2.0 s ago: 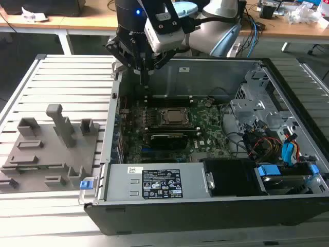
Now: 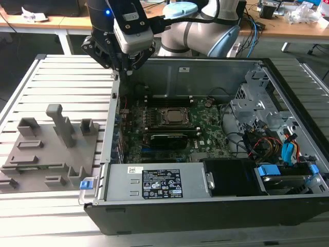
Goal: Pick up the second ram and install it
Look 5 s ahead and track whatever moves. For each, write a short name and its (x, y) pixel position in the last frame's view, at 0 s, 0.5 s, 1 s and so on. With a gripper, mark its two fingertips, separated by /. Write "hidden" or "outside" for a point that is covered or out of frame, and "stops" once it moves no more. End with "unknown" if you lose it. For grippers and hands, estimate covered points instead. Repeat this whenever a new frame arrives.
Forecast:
gripper: (124, 89)/(124, 89) (119, 89)/(118, 89) (112, 89)/(112, 89) (102, 89)/(101, 89) (89, 89)/(89, 89) (73, 89)/(73, 89) (58, 89)/(58, 89) (51, 90)/(50, 90) (41, 90)/(41, 90) (29, 90)/(29, 90) (23, 97)/(23, 97)

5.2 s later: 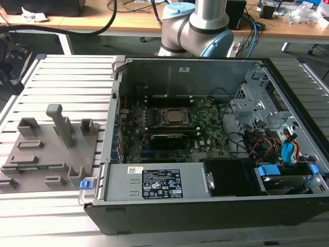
gripper: (20, 100)/(19, 100) (15, 106)/(15, 106) (15, 107)/(14, 107) (15, 107)/(14, 107) (15, 107)/(14, 107) (14, 107)/(14, 107) (14, 107)/(14, 107) (13, 107)/(13, 107) stops

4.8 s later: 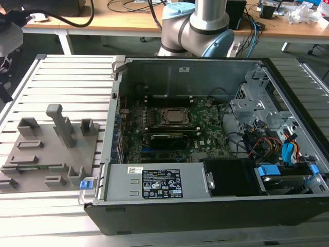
gripper: (11, 107)/(11, 107) (10, 107)/(10, 107) (10, 107)/(10, 107) (9, 107)/(9, 107) (9, 107)/(8, 108) (8, 108)/(8, 108) (7, 108)/(7, 108) (7, 108)/(7, 109) (7, 108)/(7, 109) (10, 103)/(4, 114) (10, 105)/(5, 115)

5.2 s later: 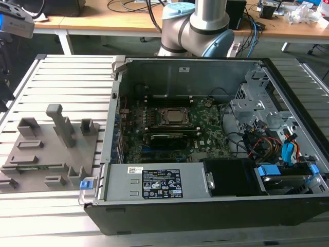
gripper: (11, 107)/(6, 117) (14, 110)/(9, 120) (16, 113)/(11, 123) (17, 115)/(12, 125) (19, 117)/(14, 127) (20, 119)/(15, 130) (22, 123)/(18, 133) (24, 125)/(19, 135) (25, 128)/(21, 138) (27, 130)/(22, 140) (27, 131)/(23, 141)

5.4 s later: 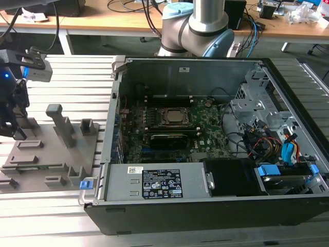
gripper: (28, 133)/(24, 143) (29, 135)/(25, 145) (30, 137)/(26, 147) (31, 140)/(27, 150) (32, 141)/(28, 151) (33, 143)/(29, 153) (34, 144)/(30, 154) (35, 146)/(31, 156) (34, 154)/(30, 164) (35, 158)/(32, 169) (37, 162)/(34, 172)

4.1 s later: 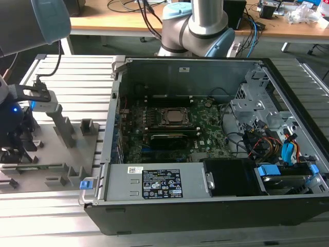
green RAM stick: (33, 168) (33, 168) (33, 168) (33, 168) (33, 168) (33, 168) (33, 168) (32, 167) (31, 165) (30, 164) (28, 161)
gripper: (34, 155)/(30, 166) (36, 159)/(32, 169) (38, 163)/(34, 173) (38, 166)/(35, 176) (38, 171)/(37, 172) (38, 171)/(37, 172) (38, 171)/(37, 172) (37, 170)/(37, 172) (36, 168)/(35, 170) (34, 166)/(33, 168) (31, 164)/(31, 165)

